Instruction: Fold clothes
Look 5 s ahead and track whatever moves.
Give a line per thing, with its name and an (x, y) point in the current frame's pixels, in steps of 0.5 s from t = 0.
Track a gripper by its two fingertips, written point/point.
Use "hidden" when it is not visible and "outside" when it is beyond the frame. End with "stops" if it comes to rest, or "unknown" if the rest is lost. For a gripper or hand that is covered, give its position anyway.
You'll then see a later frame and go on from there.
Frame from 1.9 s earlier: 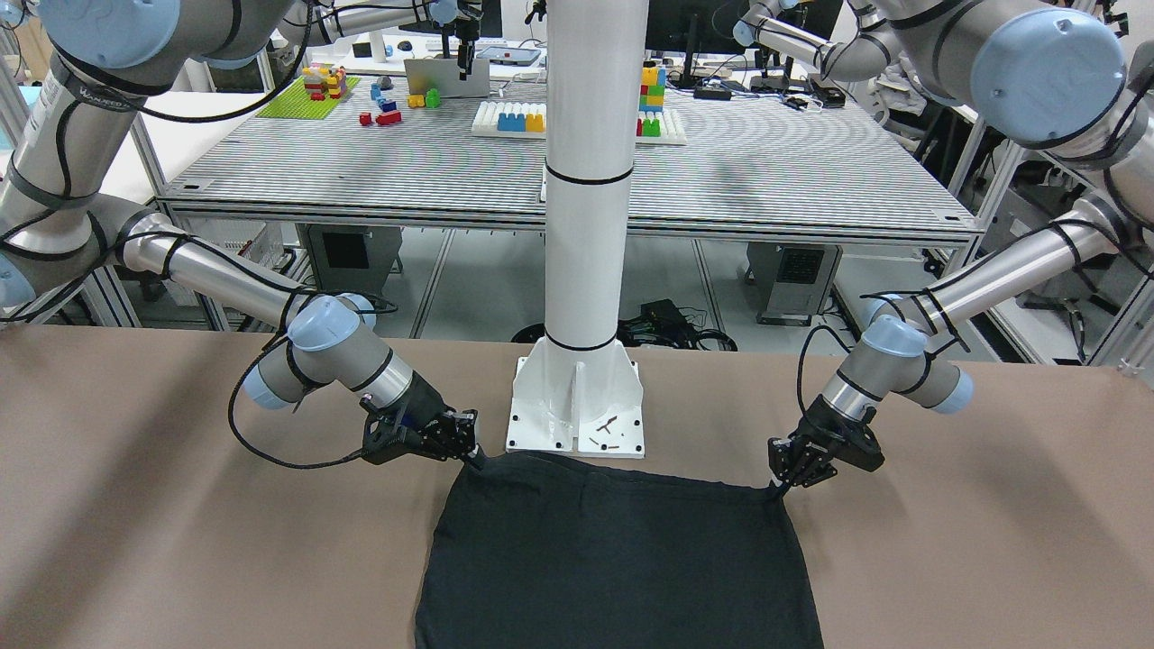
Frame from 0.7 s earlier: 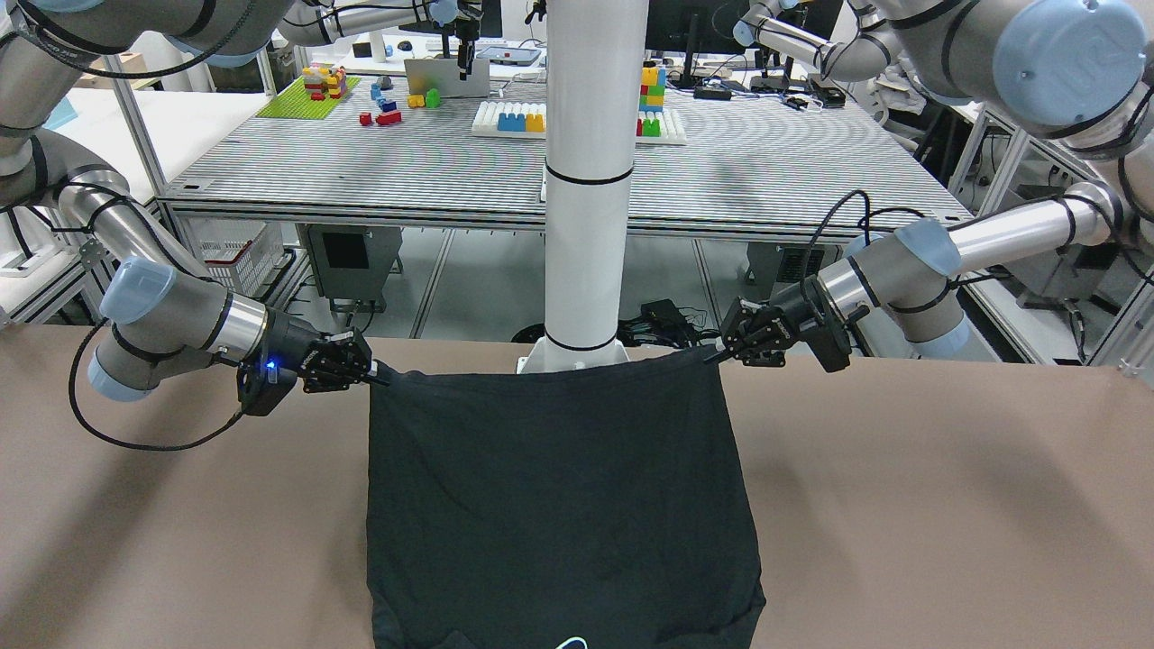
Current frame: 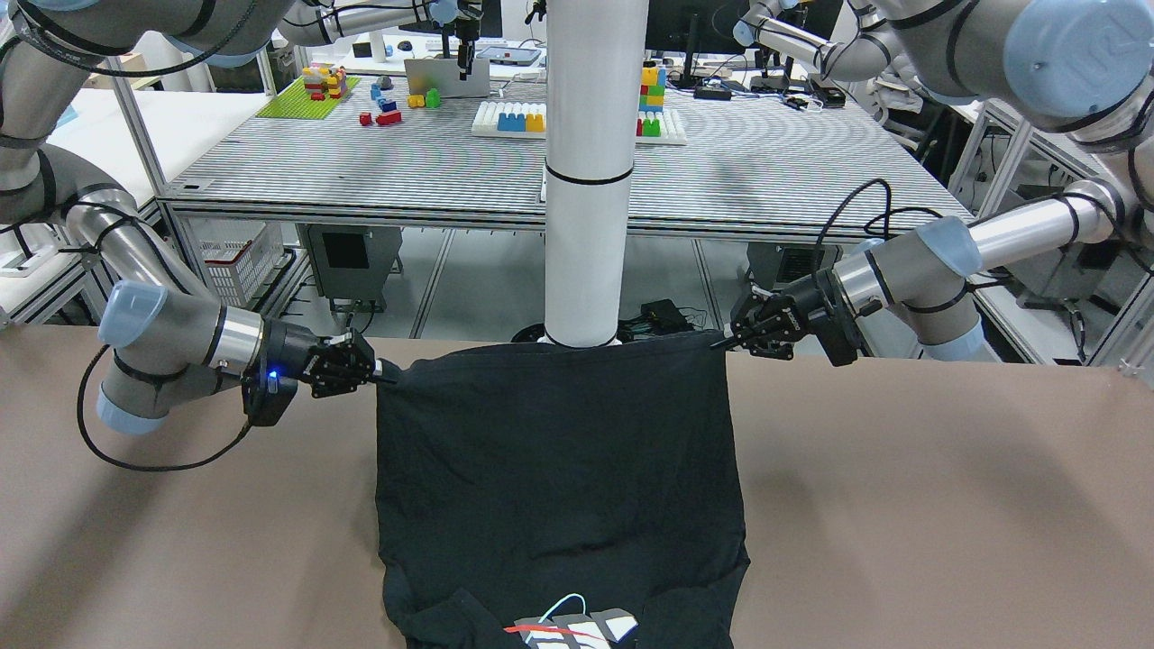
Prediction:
black T-shirt: (561, 498) (563, 536) (566, 574) (573, 603) (582, 612) (585, 619) stops
left gripper: (391, 380)/(393, 373) (378, 448)/(381, 440) (364, 515)/(370, 506) (353, 591)/(362, 582) (350, 644)/(361, 635) outside outside outside outside outside outside
right gripper: (718, 341)/(719, 348) (739, 419)/(743, 426) (760, 497)/(767, 503) (798, 584)/(807, 589) (835, 644)/(846, 647) outside outside outside outside outside outside

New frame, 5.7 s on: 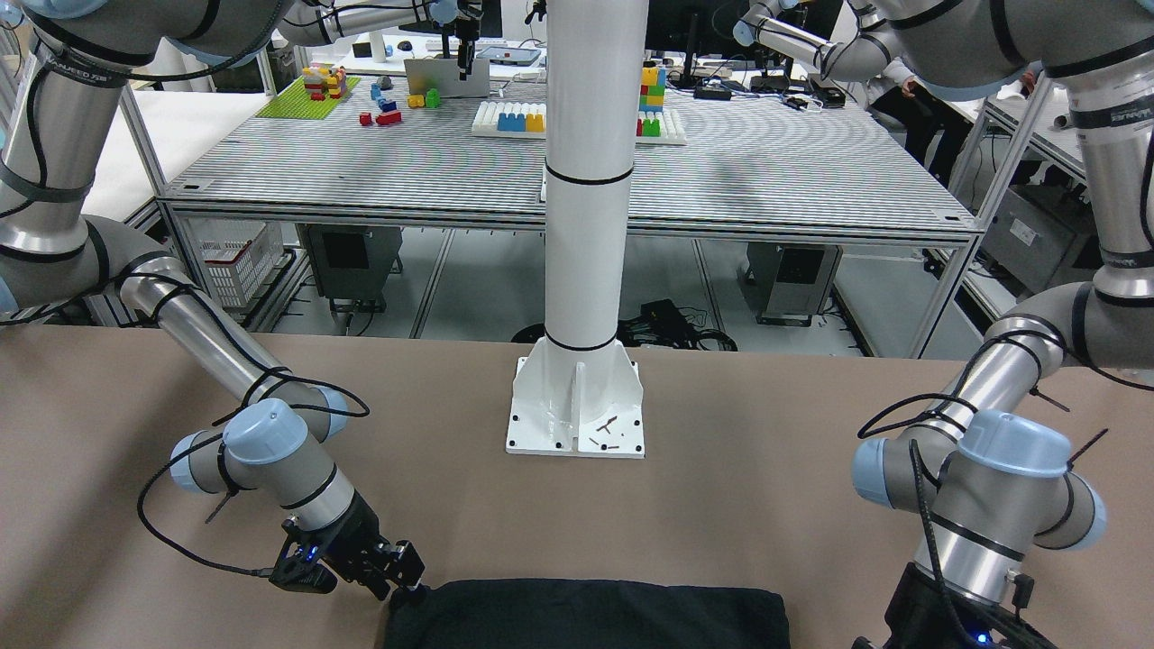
black T-shirt: (588, 620) (570, 608) (552, 597) (541, 582) stops
left gripper: (389, 602)/(420, 589) (414, 555)/(435, 546) (438, 509)/(449, 502) (465, 461)/(469, 456) (458, 458)/(471, 451) (399, 519)/(433, 507) (354, 564)/(405, 549) (349, 569)/(401, 553) (346, 573)/(398, 556) stops
right gripper: outside outside outside outside outside outside (782, 635)/(830, 640) (765, 611)/(813, 615) (753, 598)/(801, 602) (752, 603)/(796, 610) (750, 598)/(778, 603)

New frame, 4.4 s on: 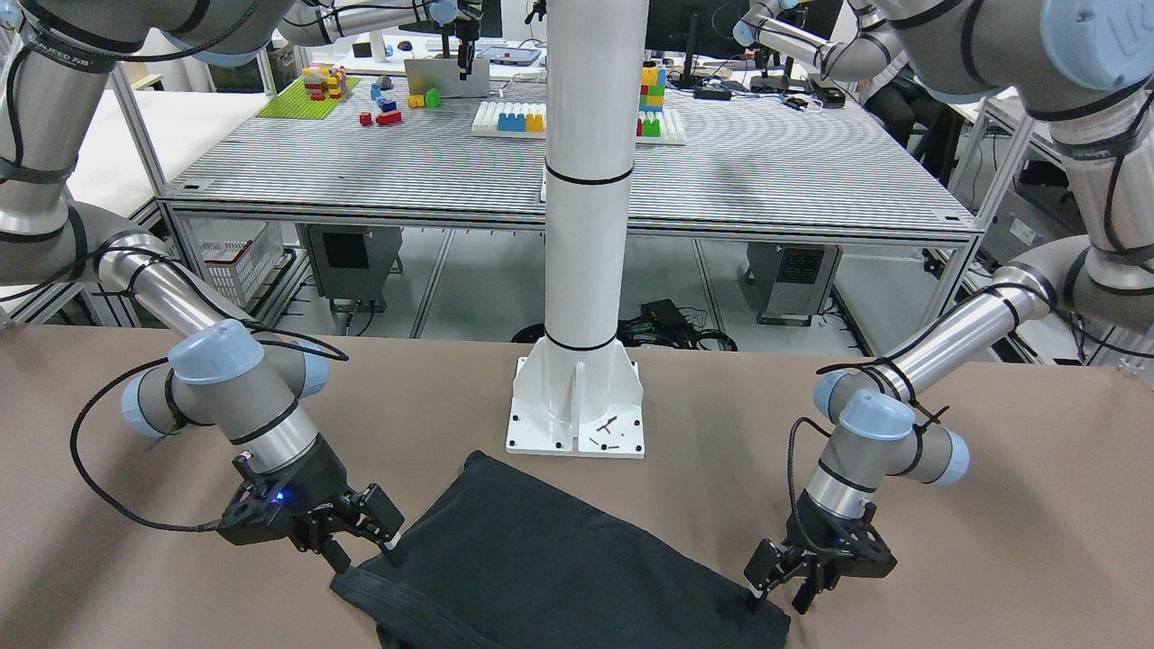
black T-shirt: (541, 577) (539, 577) (538, 577) (535, 579) (531, 582) (544, 592) (561, 601) stops
left gripper: (346, 575)/(397, 559) (345, 577)/(395, 560) (343, 578)/(394, 560) (338, 577)/(390, 563) (330, 575)/(386, 566) (325, 575)/(382, 570) (336, 576)/(396, 569) (362, 574)/(425, 565) (388, 572)/(455, 561) (409, 562)/(472, 550) (429, 551)/(488, 539)
right gripper: (752, 604)/(799, 611) (750, 599)/(781, 604) (749, 593)/(763, 598) outside outside outside outside outside outside outside outside

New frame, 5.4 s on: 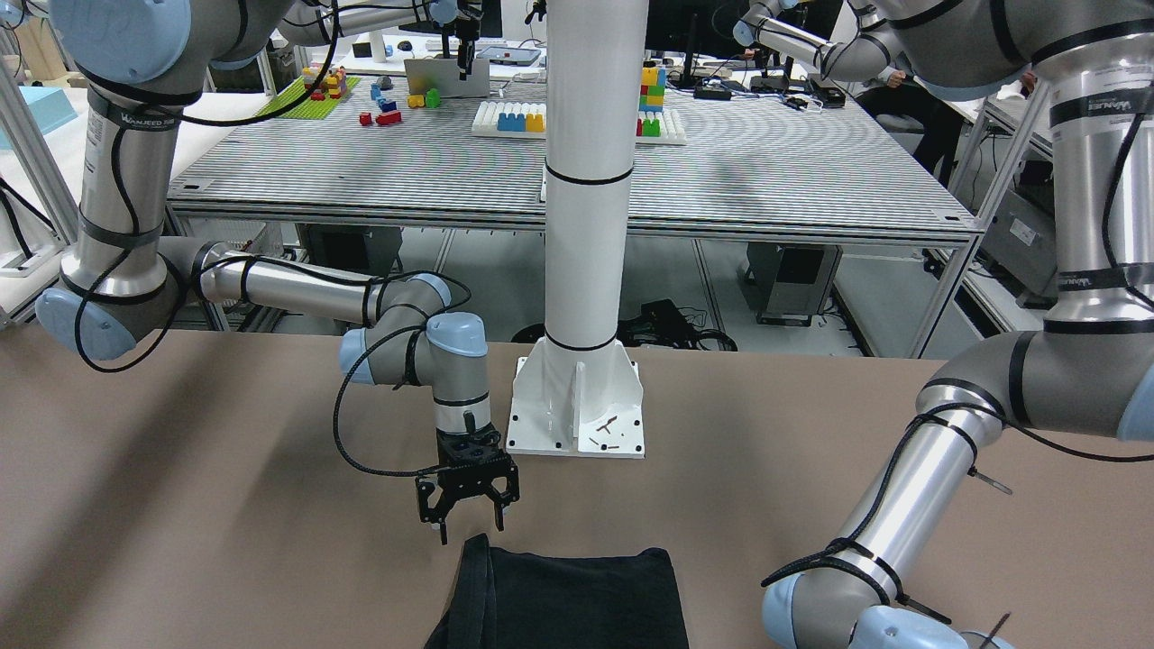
black T-shirt: (564, 602) (564, 602) (564, 602) (563, 602) (563, 602) (543, 593) (523, 583) (514, 579) stops
left gripper: (444, 543)/(499, 530) (460, 541)/(492, 534) (473, 540)/(484, 538) (459, 553)/(467, 552) (444, 565)/(450, 565) (426, 533)/(435, 533) (407, 498)/(420, 498) (390, 529)/(422, 531) (375, 613)/(438, 615) outside outside

